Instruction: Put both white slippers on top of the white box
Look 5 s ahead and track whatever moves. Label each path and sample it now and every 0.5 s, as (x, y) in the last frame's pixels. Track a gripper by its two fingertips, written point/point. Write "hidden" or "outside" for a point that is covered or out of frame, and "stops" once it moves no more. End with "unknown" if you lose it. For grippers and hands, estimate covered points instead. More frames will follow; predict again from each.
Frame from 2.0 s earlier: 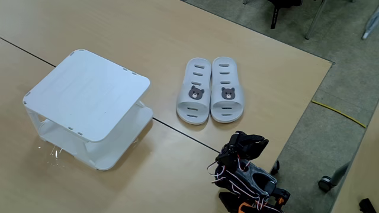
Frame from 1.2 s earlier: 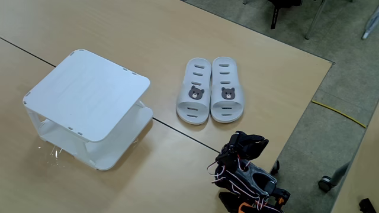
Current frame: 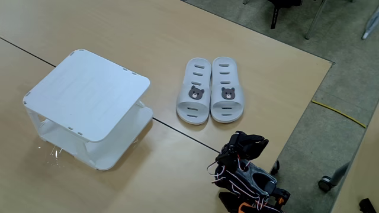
white slipper with bear face: (195, 91) (195, 91) (195, 91) (195, 91) (195, 91) (195, 91) (195, 91) (195, 91) (194, 82) (192, 46) (186, 27)
black robot gripper: (264, 138)/(268, 141) (232, 134)/(235, 137) (200, 130)/(202, 133) (168, 126)/(169, 130) (195, 117)/(195, 121) (198, 108)/(195, 118) (193, 98)/(189, 106) (194, 84)/(193, 96) (194, 76)/(193, 86) (194, 38)/(192, 46) (190, 20)/(189, 29)

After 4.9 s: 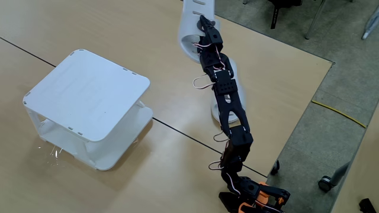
white slipper with bear face: (198, 24) (137, 48) (90, 101) (71, 104) stops
black robot gripper: (201, 15)/(200, 25) (145, 46)/(146, 54) (98, 91)/(102, 99) (75, 94)/(80, 101) (74, 97)/(78, 104) (73, 97)/(78, 110) (77, 98)/(84, 118) (98, 98)/(104, 118) (124, 94)/(126, 106) (148, 95)/(146, 99) (167, 117)/(166, 120)

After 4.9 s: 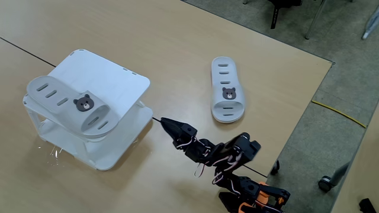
white slipper with bear face: (227, 90) (227, 90) (227, 90) (227, 90) (227, 89) (226, 83) (227, 67) (227, 52) (197, 57) (158, 68) (120, 78)
black robot gripper: (162, 118)/(160, 121) (191, 112)/(190, 116) (214, 111)/(213, 120) (228, 105)/(225, 116) (227, 95)/(224, 105) (227, 83)/(225, 93) (228, 65)/(225, 73) (229, 47)/(226, 53) (200, 50)/(198, 57) (164, 59)/(163, 66) (127, 68)/(129, 75)

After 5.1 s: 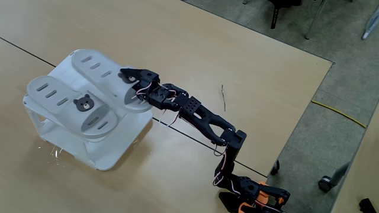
white slipper with bear face: (112, 80) (103, 78) (98, 76) (99, 77) (100, 80) stops
black robot gripper: (120, 70)/(122, 77) (109, 68)/(111, 75) (103, 66)/(106, 74) (104, 68)/(107, 76) (105, 72)/(109, 82) (105, 72)/(110, 88) (111, 73)/(115, 92) (135, 77)/(136, 93) (168, 63)/(167, 66) (220, 93)/(226, 94) (245, 118)/(250, 120)

